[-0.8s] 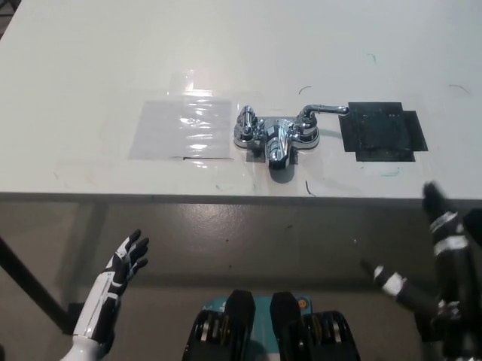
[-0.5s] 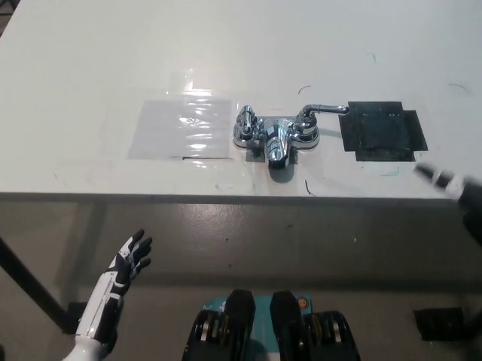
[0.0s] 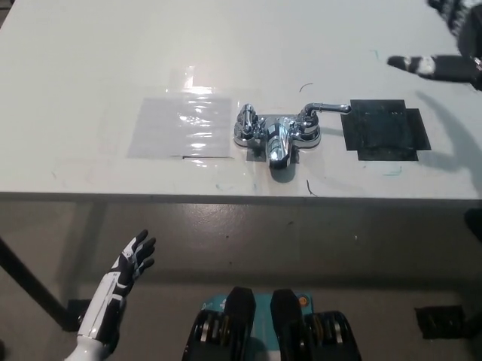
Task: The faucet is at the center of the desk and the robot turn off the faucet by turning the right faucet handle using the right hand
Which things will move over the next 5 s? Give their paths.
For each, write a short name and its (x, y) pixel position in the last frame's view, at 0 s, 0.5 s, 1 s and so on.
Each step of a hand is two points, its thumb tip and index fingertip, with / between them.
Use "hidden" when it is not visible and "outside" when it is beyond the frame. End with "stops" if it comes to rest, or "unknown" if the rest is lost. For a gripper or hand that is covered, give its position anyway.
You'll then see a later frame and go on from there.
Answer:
left robot hand: (122, 254)/(145, 232) (125, 251)/(148, 229) (127, 248)/(151, 226) (127, 245)/(151, 222) (128, 242)/(152, 220) (130, 238)/(154, 215) (130, 236)/(155, 213) stops
right robot hand: (389, 61)/(422, 0) (343, 77)/(367, 20) (307, 93)/(322, 39) (307, 106)/(323, 53) (301, 108)/(318, 57) (293, 111)/(311, 61) (289, 118)/(305, 69) (279, 123)/(291, 72) (231, 117)/(236, 54) (233, 114)/(241, 52) (289, 47)/(306, 10)

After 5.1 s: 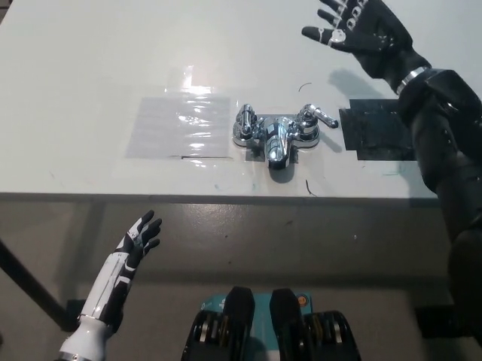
chrome faucet lever handle: (317, 116) (318, 116) (318, 116) (315, 117) (312, 118) (309, 118) stops
left robot hand: (127, 235)/(152, 212) (127, 235)/(152, 212) (127, 235)/(152, 212) (128, 232)/(153, 209) (128, 231)/(153, 209) (128, 231)/(153, 208) (128, 231)/(153, 208) (127, 229)/(152, 207) (125, 225)/(149, 203) (123, 224)/(148, 202) (119, 222)/(143, 201)
right robot hand: (303, 31)/(322, 0) (298, 82)/(321, 28) (291, 101)/(313, 49) (274, 114)/(296, 63) (269, 116)/(300, 66) (265, 120)/(306, 74) (261, 119)/(313, 80) (263, 94)/(329, 54) (302, 46)/(389, 15) (378, 95)/(454, 63) (379, 226)/(441, 167)

